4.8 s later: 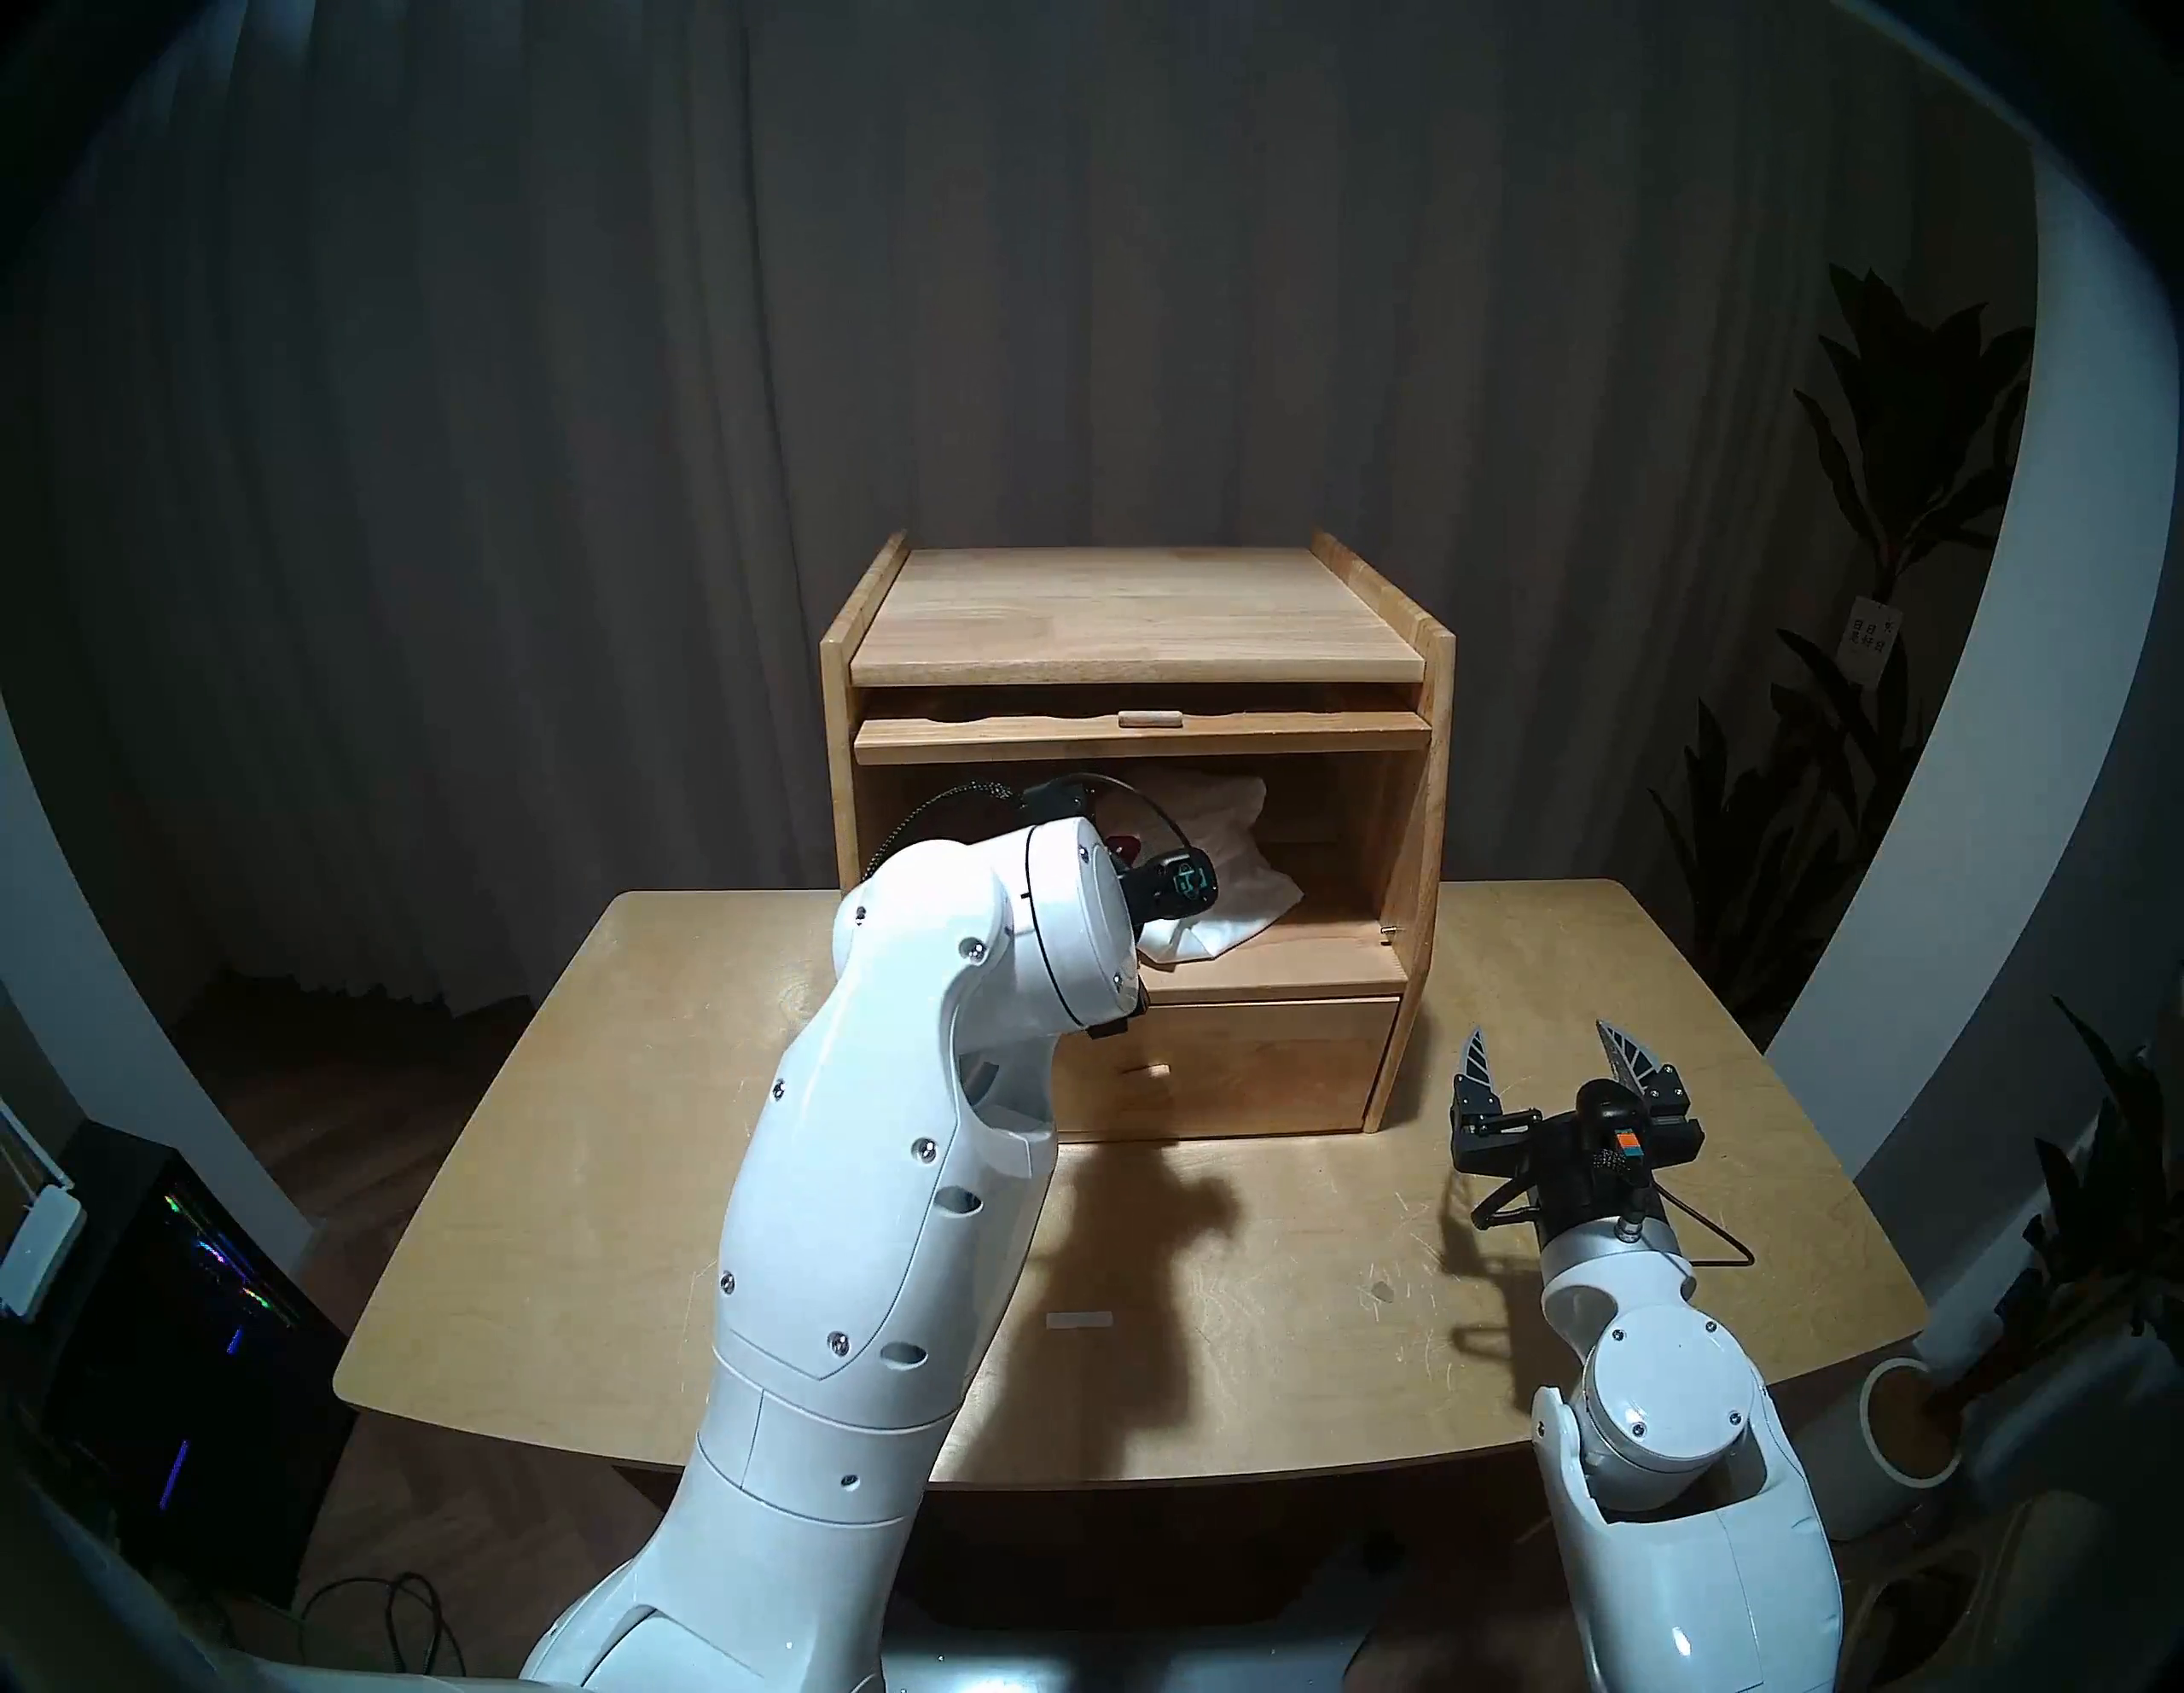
robot's left gripper: (1093, 840)/(1124, 950) (1106, 833)/(1132, 956) (959, 740)/(1007, 869) (821, 891)/(883, 1001) (877, 887)/(951, 995) (1041, 874)/(1120, 989) (1148, 808)/(1236, 930) (1091, 802)/(1172, 873) (1220, 849)/(1223, 852) (1228, 842)/(1232, 845) (1290, 898)/(1293, 901)

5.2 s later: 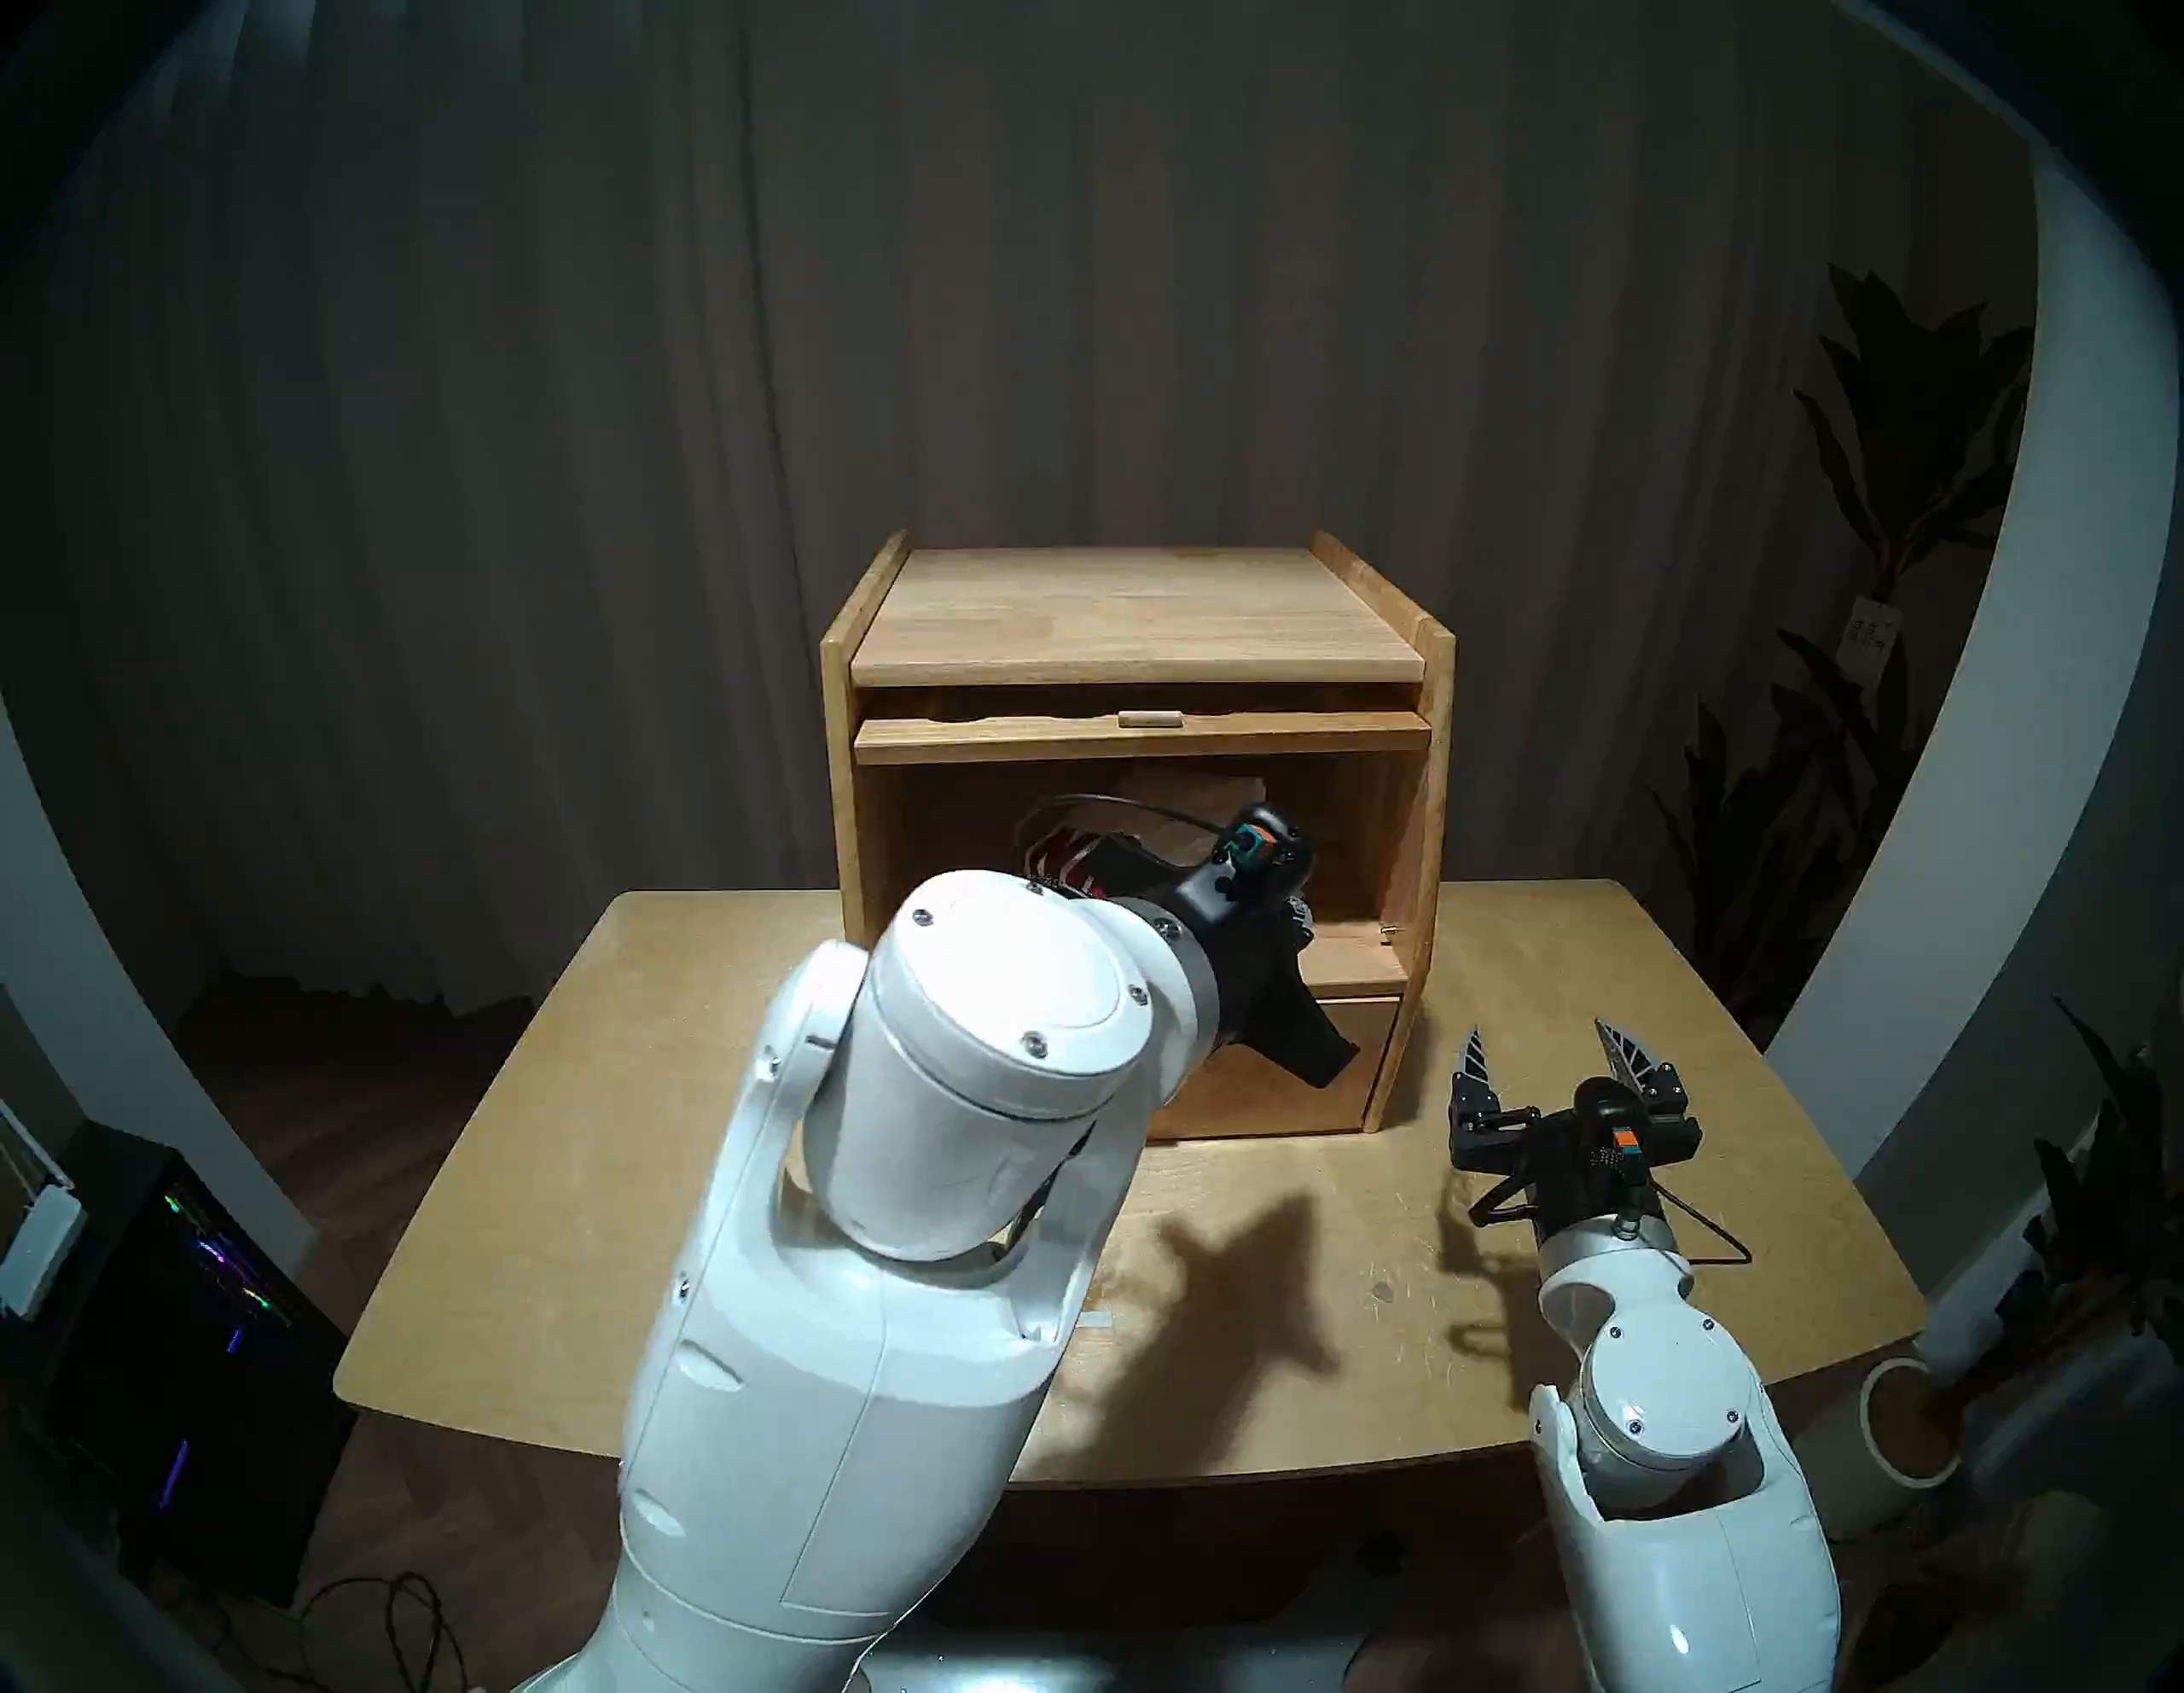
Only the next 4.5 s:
robot's left gripper: (1297, 912)/(1300, 915) (1240, 854)/(1243, 856) (1129, 862)/(1133, 865) (1193, 890)/(1197, 892) (1183, 871)/(1186, 873) (1187, 927)/(1191, 929) (1177, 932)/(1180, 933) (1144, 916)/(1147, 917) (1189, 910)/(1192, 911) (1176, 850)/(1180, 850)

